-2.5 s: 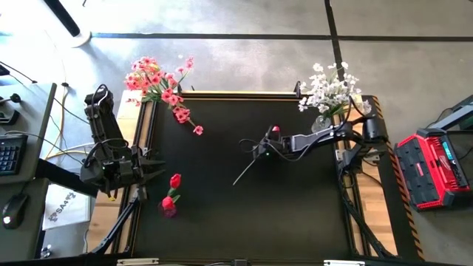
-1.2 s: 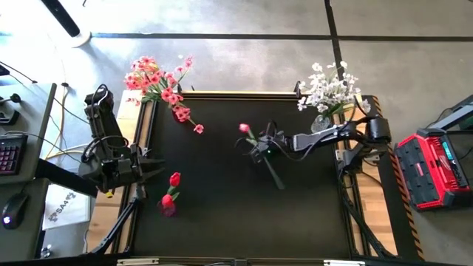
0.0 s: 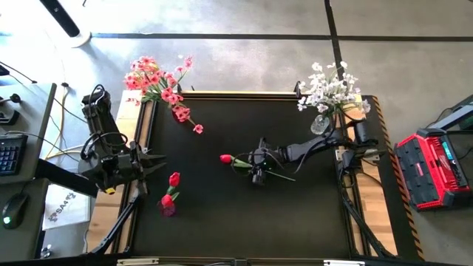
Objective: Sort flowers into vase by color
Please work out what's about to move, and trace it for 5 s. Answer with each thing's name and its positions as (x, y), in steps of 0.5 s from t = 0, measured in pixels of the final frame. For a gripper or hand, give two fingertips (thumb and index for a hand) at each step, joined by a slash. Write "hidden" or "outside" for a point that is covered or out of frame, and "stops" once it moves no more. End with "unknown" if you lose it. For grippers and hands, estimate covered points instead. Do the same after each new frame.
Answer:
red tulip with pale streaks: (252, 167) (251, 165) (236, 161) (221, 158) (214, 158) (215, 158) (227, 160) (245, 167) (251, 181) (254, 189) (256, 188)
red tulip: (172, 192) (172, 192) (175, 193) (178, 194) (203, 197) (230, 201) (231, 201) (231, 201) (231, 201) (232, 201) (235, 191)
red tulip: (169, 203) (169, 203) (171, 203) (173, 203) (201, 204) (230, 206) (231, 206) (231, 206) (231, 206) (232, 205) (235, 193)
small purple glass vase: (168, 208) (168, 208) (169, 208) (169, 208) (178, 205) (189, 202) (190, 202) (190, 202) (190, 202) (192, 200) (195, 195)
left gripper: (166, 163)/(166, 156) (169, 157)/(169, 151) (184, 162)/(183, 151) (199, 167)/(197, 151) (206, 166)/(203, 152) (197, 179)/(195, 163) (186, 199)/(187, 184) (184, 206)/(187, 189) (187, 208)/(189, 192) (192, 206)/(193, 193) (201, 197)/(200, 188)
right gripper: (252, 165)/(251, 168) (246, 161)/(245, 164) (232, 158)/(232, 161) (219, 156)/(219, 159) (213, 156)/(213, 159) (216, 156)/(216, 159) (230, 160)/(229, 163) (247, 167)/(245, 169) (252, 180)/(250, 182) (255, 188)/(253, 190) (257, 186)/(255, 188)

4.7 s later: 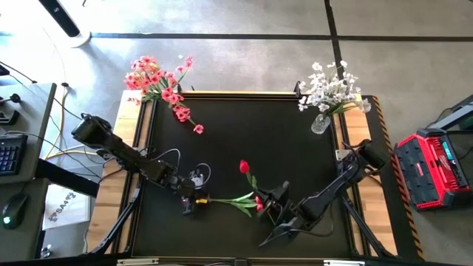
red tulip with pale streaks: (256, 191) (256, 186) (257, 183) (242, 189) (228, 193) (226, 183) (223, 174) (221, 166) (220, 166) (216, 165) (211, 164)
red tulip: (232, 200) (237, 185) (217, 167) (205, 167) (210, 172) (211, 165) (213, 159) stops
red tulip: (232, 205) (237, 185) (221, 168) (212, 169) (215, 177) (214, 171) (213, 166) (213, 163) stops
small purple glass vase: (194, 199) (196, 191) (187, 189) (186, 190) (190, 194) (195, 189) (200, 185) stops
left gripper: (194, 205)/(195, 194) (205, 191)/(204, 184) (195, 187)/(194, 179) (192, 188)/(190, 180) (196, 193)/(194, 184) (201, 189)/(199, 180) (205, 186)/(202, 176) stops
right gripper: (256, 188)/(254, 191) (257, 184)/(255, 186) (258, 181)/(256, 184) (242, 187)/(241, 189) (224, 188)/(224, 191) (222, 182)/(222, 185) (219, 176)/(219, 179) (217, 168)/(216, 171) (218, 169)/(217, 172) (214, 168)/(213, 171) (209, 167)/(208, 170)

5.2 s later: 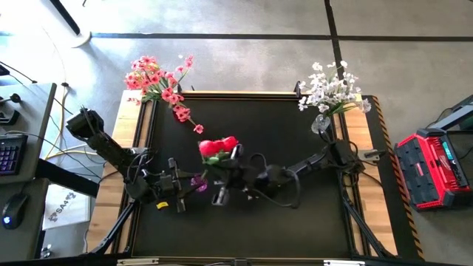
red tulip with pale streaks: (209, 164) (209, 173) (210, 182) (196, 210) (195, 214) (191, 207) (183, 201) (192, 196) (200, 191) (198, 184) (196, 178)
red tulip: (217, 159) (208, 168) (200, 177) (197, 194) (201, 198) (196, 184) (187, 175) (191, 178) (196, 180) (192, 176) (191, 173)
red tulip: (210, 162) (208, 169) (207, 176) (203, 201) (205, 207) (201, 198) (190, 190) (195, 184) (202, 180) (197, 175) (196, 171)
small purple glass vase: (199, 183) (196, 191) (193, 198) (189, 203) (191, 203) (196, 203) (198, 203) (194, 204) (190, 205) (189, 202) (189, 196)
left gripper: (204, 184)/(202, 174) (199, 192)/(198, 182) (193, 199)/(195, 189) (188, 207)/(191, 197) (189, 206)/(192, 197) (193, 204)/(195, 195) (195, 204)/(197, 194) (194, 205)/(197, 195) (190, 208)/(193, 195) (181, 214)/(185, 197) (172, 214)/(177, 196)
right gripper: (207, 166)/(206, 169) (206, 176)/(204, 184) (206, 186)/(201, 199) (196, 194)/(195, 209) (190, 192)/(193, 207) (189, 188)/(193, 205) (191, 189)/(195, 202) (193, 192)/(196, 200) (193, 194)/(195, 199) (191, 191)/(193, 195) (190, 185)/(191, 189)

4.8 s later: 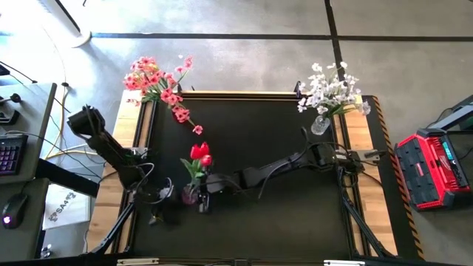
red tulip with pale streaks: (198, 176) (194, 180) (189, 184) (186, 186) stops
red tulip: (194, 171) (188, 176) (182, 180) (176, 182) stops
red tulip: (198, 169) (193, 173) (187, 178) (181, 179) stops
small purple glass vase: (190, 195) (187, 197) (185, 200) stops
left gripper: (174, 220)/(180, 201) (168, 206)/(172, 188) (162, 191)/(165, 175) (159, 178)/(162, 163) (164, 173)/(167, 157) (165, 170)/(167, 154) (166, 166)/(168, 152) (167, 161)/(168, 150) (168, 151)/(168, 146) (170, 146)/(169, 143) (171, 148)/(171, 146)
right gripper: (191, 184)/(193, 188) (188, 186)/(189, 191) (185, 189)/(186, 193) (182, 189)/(183, 194) (180, 189)/(180, 194) (183, 186)/(184, 198) (191, 181)/(193, 202) (204, 175)/(205, 198) (226, 166)/(226, 185) (249, 147)/(248, 155) (261, 146)/(261, 149)

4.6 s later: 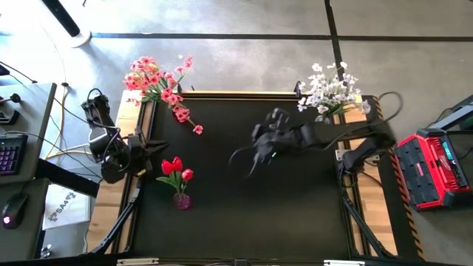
left gripper: (170, 145)/(169, 142) (172, 149)/(171, 147) (179, 150)/(179, 147) (186, 147)/(185, 144) (187, 145)/(186, 143) (186, 144)/(186, 141) (186, 144)/(186, 142) (187, 144)/(186, 142) (188, 143)/(187, 141) (189, 144)/(188, 142) (185, 147)/(185, 144)
right gripper: (254, 143)/(253, 149) (263, 146)/(263, 149) (275, 151)/(275, 154) (288, 150)/(288, 152) (297, 147)/(297, 149) (301, 148)/(301, 150) (299, 150)/(299, 152) stops

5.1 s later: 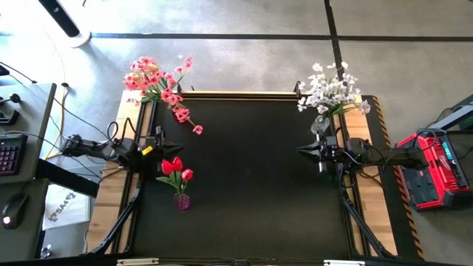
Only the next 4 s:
human hand: outside outside outside outside outside outside outside (0, 235)/(7, 224) (1, 216)/(11, 202)

